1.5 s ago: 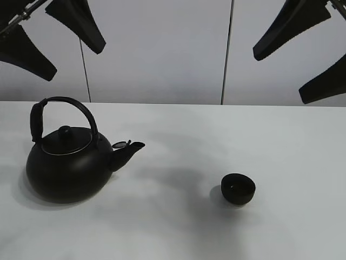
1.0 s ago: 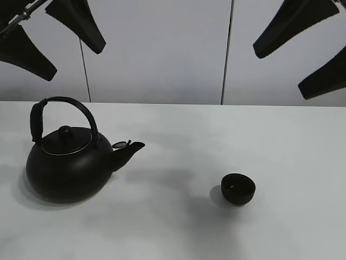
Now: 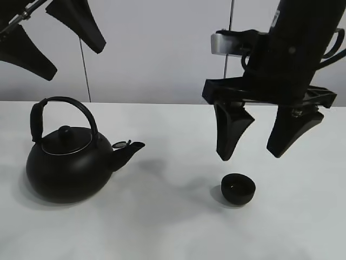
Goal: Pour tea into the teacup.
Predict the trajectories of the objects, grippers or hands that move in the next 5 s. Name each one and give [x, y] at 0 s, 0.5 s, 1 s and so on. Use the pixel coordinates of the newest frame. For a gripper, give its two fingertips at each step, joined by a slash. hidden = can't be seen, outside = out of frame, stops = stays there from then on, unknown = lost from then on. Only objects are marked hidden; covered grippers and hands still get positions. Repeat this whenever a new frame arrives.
small black teacup: [238, 189] [238, 189] [238, 189] [238, 189] [233, 176] [201, 159] [175, 163] [171, 178] [169, 181] stops
right gripper: [224, 159]/[274, 155] [223, 175]/[271, 166] [222, 190]/[267, 178] [220, 205]/[264, 191] [220, 194]/[254, 185] [190, 176]/[221, 169] [164, 180]/[195, 172] [161, 196]/[191, 186] [156, 190]/[193, 178] [152, 178]/[198, 165] [221, 136]/[267, 125]

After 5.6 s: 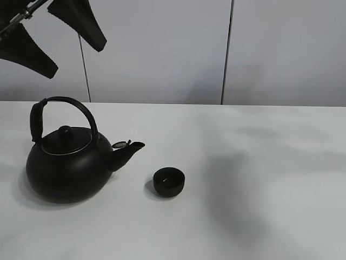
left gripper: [55, 74]/[103, 47] [55, 74]/[103, 47] [55, 74]/[103, 47] [55, 74]/[103, 47] [55, 74]/[103, 47] [55, 73]/[103, 46] [55, 70]/[103, 43] [56, 64]/[104, 39] outside outside outside

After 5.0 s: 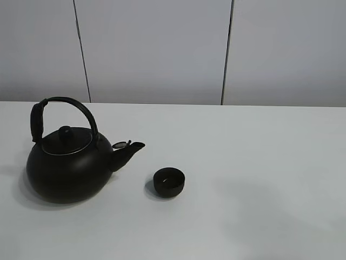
black teapot with arched handle: [73, 159] [73, 159] [73, 159] [73, 159] [73, 159] [73, 159] [72, 159] [71, 159] [69, 158] [66, 156] [63, 149]
left gripper: outside [26, 99]/[1, 90] [47, 116]/[5, 104] [56, 124]/[11, 110] [57, 121]/[15, 107] [54, 120]/[19, 107] [50, 119]/[32, 110] [46, 118]/[40, 112] [45, 116]/[39, 110] [43, 112]/[38, 106] [41, 104]/[35, 99]

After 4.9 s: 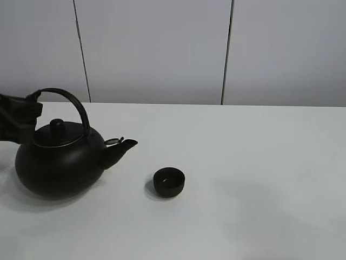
black teapot with arched handle: [63, 154] [61, 126] [83, 138] [90, 137] [95, 141] [100, 154] [103, 145] [99, 147] [94, 151] [93, 150] [94, 146]
left gripper: [42, 109]/[36, 103] [37, 79]/[32, 73] [62, 88]/[56, 82] [70, 87]/[65, 80] [78, 91]/[73, 84] [86, 104]/[81, 97] [89, 96]/[84, 89] [88, 98]/[83, 91] [86, 102]/[81, 94] [86, 101]/[81, 93] [87, 96]/[82, 89]

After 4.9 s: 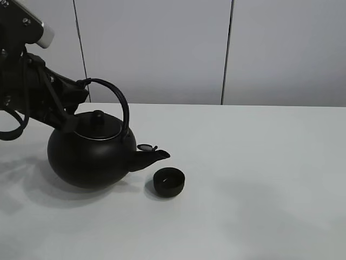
black teapot with arched handle: [95, 145] [92, 149] [91, 145] [89, 146] [89, 147] [96, 143] [94, 137] [70, 134] [57, 146] [53, 167] [52, 170]
left gripper: [88, 96]/[83, 89] [85, 99]/[81, 92] [85, 96]/[81, 89] [85, 98]/[81, 90] [85, 98]/[81, 91] [85, 95]/[80, 89] [72, 92]/[67, 86] [39, 92]/[33, 88] [26, 103]/[20, 97] [24, 123]/[18, 117] [24, 125]/[19, 119]

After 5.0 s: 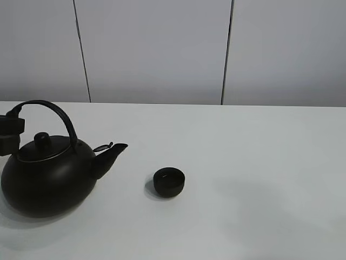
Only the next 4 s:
left gripper: [24, 126]/[18, 120] [29, 122]/[23, 117] [24, 127]/[2, 120] outside outside outside outside outside outside

